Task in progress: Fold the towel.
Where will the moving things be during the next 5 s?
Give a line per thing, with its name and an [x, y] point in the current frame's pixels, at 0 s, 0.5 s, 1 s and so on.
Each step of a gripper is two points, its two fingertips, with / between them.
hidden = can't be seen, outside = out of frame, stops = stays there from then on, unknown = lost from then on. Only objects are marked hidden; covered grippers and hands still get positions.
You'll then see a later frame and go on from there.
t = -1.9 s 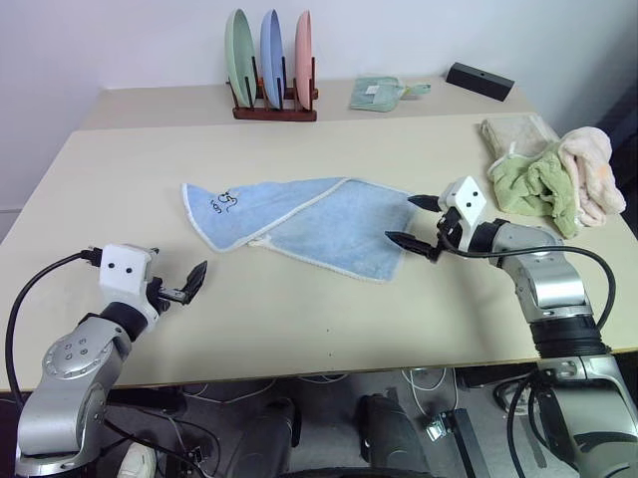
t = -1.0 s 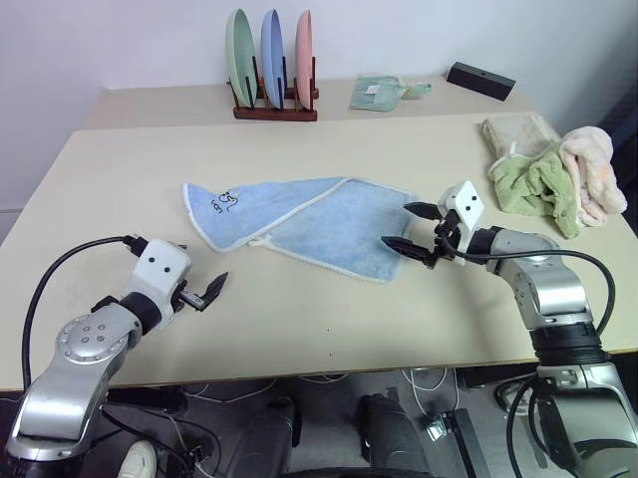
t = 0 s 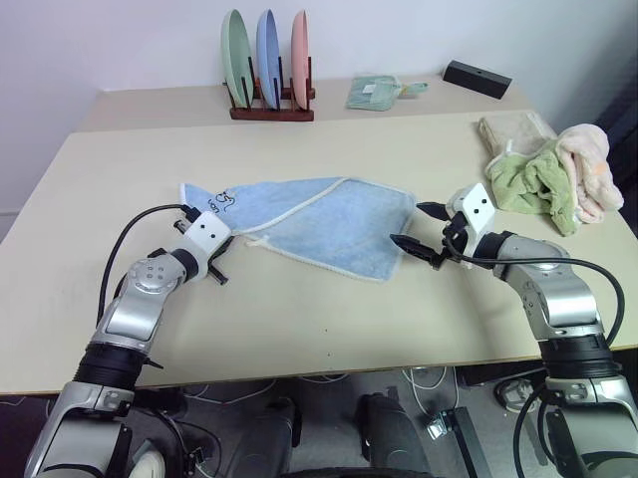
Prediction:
light blue towel: [307, 222] [289, 233] [267, 247] [257, 255] [262, 249] [249, 255] [232, 273] [231, 276] [242, 270] [252, 264] [266, 232]
left gripper: [202, 217]/[233, 237] [191, 262]/[210, 273] [177, 312]/[187, 317] [169, 327]/[179, 331] [159, 287]/[168, 291] [163, 317]/[172, 323] [145, 356]/[154, 362] [142, 361]/[152, 366] [154, 341]/[164, 346] [165, 320]/[175, 325] [153, 256]/[161, 260]
right gripper: [416, 205]/[390, 236] [406, 189]/[382, 221] [393, 176]/[371, 209] [362, 184]/[358, 194] [377, 170]/[376, 174] [373, 177]/[362, 200] [357, 182]/[343, 206] [336, 197]/[330, 207] [365, 217]/[361, 236] [398, 231]/[394, 263] [405, 186]/[402, 206]

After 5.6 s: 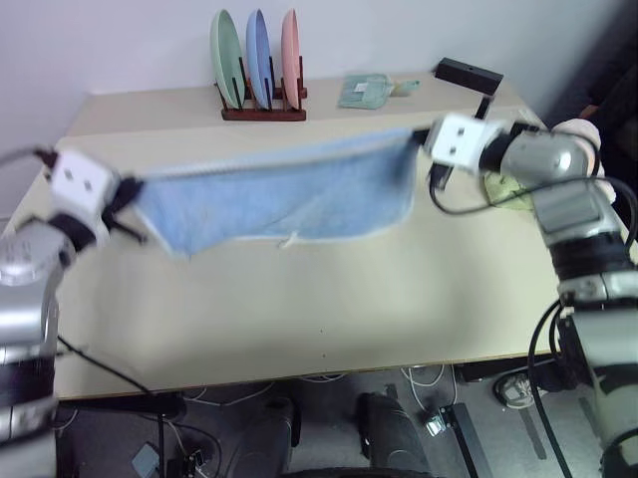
light blue towel: [283, 193] [278, 206] [283, 230] [291, 237] [293, 239] [293, 239] [293, 241] [287, 241] [283, 209] [277, 162] [277, 177]
left gripper: [139, 179]/[145, 182] [147, 214]/[155, 218] [151, 242]/[160, 246] [171, 256]/[180, 259] [174, 258]/[183, 261] [174, 258]/[183, 261] [176, 259]/[185, 262] [177, 260]/[187, 263] [154, 206]/[162, 209] [118, 148]/[126, 151] [125, 196]/[135, 200]
right gripper: [414, 132]/[413, 137] [401, 193]/[399, 198] [404, 241]/[403, 253] [408, 263]/[408, 283] [393, 270]/[391, 291] [402, 273]/[402, 278] [412, 260]/[411, 296] [403, 248]/[400, 272] [416, 199]/[415, 204] [431, 132]/[429, 137] [424, 164]/[423, 170]

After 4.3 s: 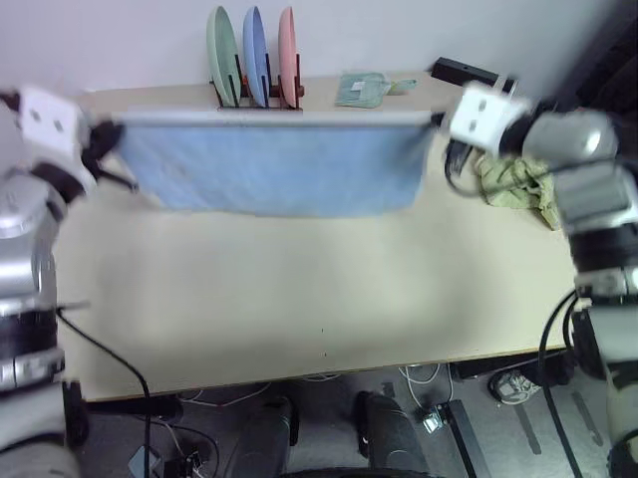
light blue towel: [279, 162] [274, 161] [282, 200] [289, 239] [292, 254] [292, 253] [292, 253] [291, 252] [342, 250] [354, 253] [339, 255]
left gripper: [118, 122]/[125, 125] [118, 186]/[128, 190] [136, 211]/[145, 215] [153, 235]/[162, 239] [134, 235]/[159, 240] [143, 227]/[185, 241] [292, 247]/[322, 283] [312, 249]/[342, 287] [312, 249]/[343, 285] [317, 247]/[347, 284] [301, 247]/[332, 281]
right gripper: [433, 117]/[432, 122] [428, 153]/[426, 159] [419, 180]/[418, 186] [411, 206]/[410, 212] [427, 203]/[416, 224] [449, 202]/[423, 234] [427, 254]/[406, 254] [416, 255]/[409, 245] [469, 233]/[466, 226] [431, 245]/[428, 247] [386, 253]/[381, 261]

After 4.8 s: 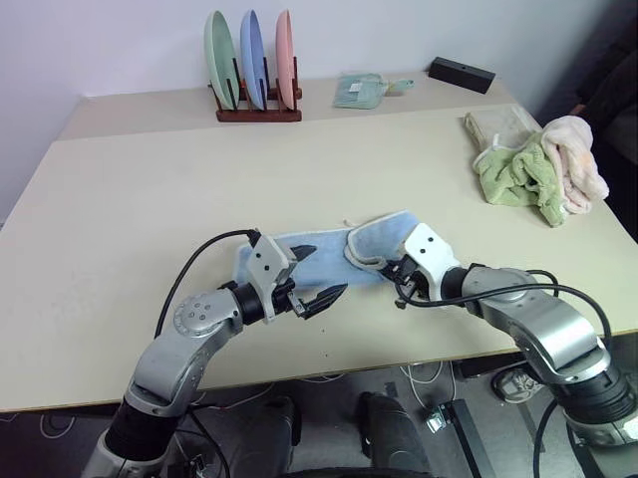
light blue towel: [339, 255] [339, 255] [339, 255] [339, 255] [339, 255] [309, 252] [279, 249] [304, 252] [305, 254] [305, 257] [303, 259]
left gripper: [318, 247]/[348, 284] [276, 246]/[309, 276] [241, 255]/[277, 275] [242, 287]/[273, 289] [262, 278]/[270, 263] [222, 255]/[226, 249] [226, 242]/[232, 239] [319, 259]/[331, 266] [294, 241]/[309, 248] [256, 223]/[270, 227] [259, 255]/[273, 259]
right gripper: [384, 262]/[379, 270] [389, 240]/[384, 248] [390, 227]/[385, 235] [374, 238]/[367, 253] [369, 211]/[353, 255] [368, 224]/[352, 268] [374, 229]/[357, 271] [378, 230]/[361, 270] [361, 222]/[350, 247] [336, 219]/[333, 225] [336, 251]/[328, 259]

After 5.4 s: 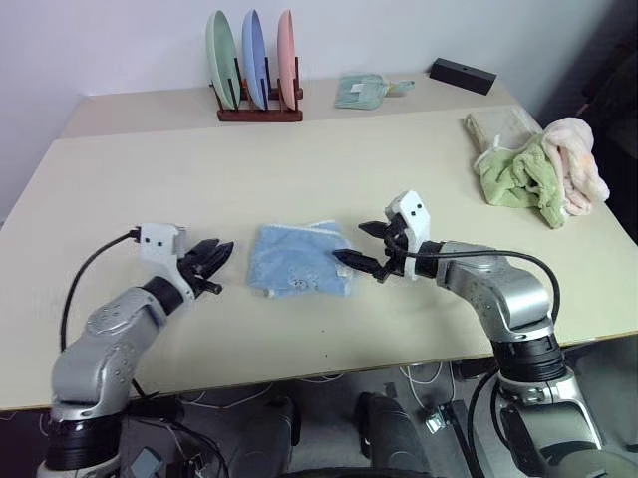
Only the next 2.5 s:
light blue towel: [301, 259] [298, 260] [348, 247] [486, 209] [509, 236] [505, 234]
left gripper: [219, 239]/[234, 242] [226, 241]/[241, 249] [247, 243]/[262, 250] [282, 238]/[295, 246] [297, 241]/[309, 250] [222, 207]/[237, 213]
right gripper: [358, 226]/[332, 252] [341, 250]/[324, 256] [374, 251]/[369, 246] [505, 230]/[503, 222] [527, 247]/[520, 230] [508, 178]/[518, 202]

